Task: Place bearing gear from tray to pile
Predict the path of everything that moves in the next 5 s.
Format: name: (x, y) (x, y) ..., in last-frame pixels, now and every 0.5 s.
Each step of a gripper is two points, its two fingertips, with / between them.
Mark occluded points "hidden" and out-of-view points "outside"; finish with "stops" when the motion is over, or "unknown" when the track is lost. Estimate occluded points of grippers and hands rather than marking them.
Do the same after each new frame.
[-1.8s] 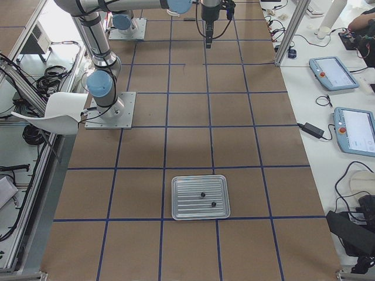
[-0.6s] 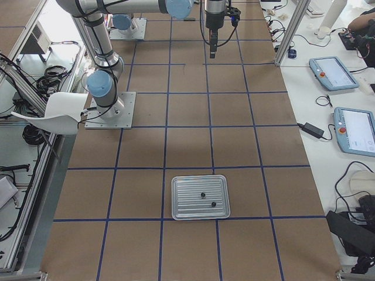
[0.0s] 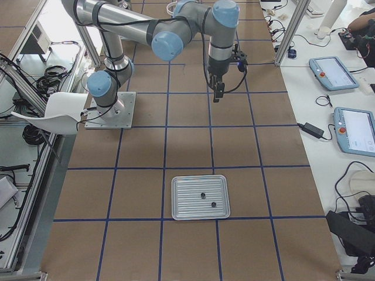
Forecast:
small black bearing gear: (203, 195) (203, 195) hidden hidden hidden hidden hidden hidden (231, 99) (221, 78) (212, 63)
robot's right gripper: (213, 86)/(216, 100) (208, 143)/(212, 162) (201, 183)/(204, 203) (204, 187)/(204, 206) (204, 188)/(204, 206) (203, 190)/(203, 204) (205, 193)/(205, 198) (222, 159)/(223, 164) (232, 99)/(232, 103) (222, 69)/(222, 72) (211, 60)/(210, 62)

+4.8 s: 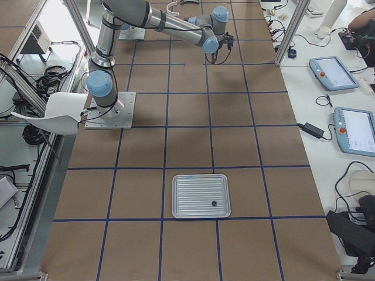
small black bearing gear: (213, 63) (209, 63) (206, 64) (206, 64) (206, 64) (206, 64) (206, 64) (206, 64) (207, 64) (208, 63) (209, 55)
small black bearing gear: (214, 203) (214, 203) (214, 203) (214, 203) (214, 203) (214, 203) (214, 203) (215, 203) (216, 199) (217, 194) (222, 162)
robot's left gripper: outside outside outside (208, 9)/(210, 14) (212, 37)/(213, 44) (212, 54)/(214, 62) (210, 58)/(211, 66) (206, 58)/(207, 67) (208, 60)/(209, 66) (209, 61)/(209, 65) (209, 60)/(210, 62)
robot's right gripper: (213, 61)/(213, 63) (208, 60)/(207, 63) (220, 61)/(219, 71) (230, 82)/(230, 94) (226, 131)/(229, 147) (217, 178)/(222, 195) (215, 190)/(221, 207) (212, 195)/(217, 208) (212, 198)/(214, 206) (213, 195)/(214, 200) (220, 153)/(221, 158)

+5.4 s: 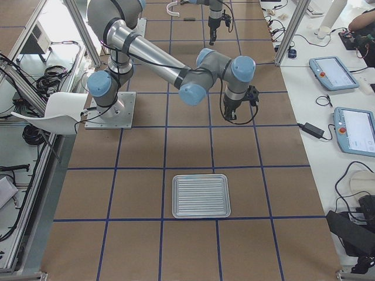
small black bearing gear: (229, 119) (216, 90) (204, 63) stops
robot's left gripper: (211, 43)/(212, 45) (205, 14)/(205, 16) (194, 3)/(194, 4) (190, 6)/(190, 8) (194, 2)/(194, 7) (203, 9)/(203, 15) (207, 27)/(208, 33) (206, 47)/(208, 53) (204, 55)/(206, 61) (203, 59)/(205, 64) (203, 60)/(204, 65)
robot's right gripper: (226, 115)/(227, 119) (216, 80)/(216, 83) (205, 62)/(205, 65) (206, 60)/(205, 65) (215, 46)/(214, 57) (212, 32)/(212, 43) (204, 31)/(205, 43) stops

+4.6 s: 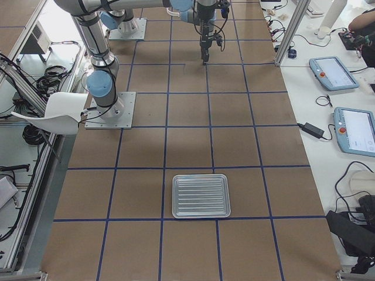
robot's left gripper: (203, 59)/(204, 64) (203, 61)/(204, 66) (204, 61)/(204, 63) (208, 45)/(208, 48) (204, 24)/(204, 26) (197, 15)/(197, 17) (191, 12)/(191, 14) (186, 11)/(186, 13) (188, 11)/(188, 13) (196, 3)/(196, 9) outside/(205, 4)

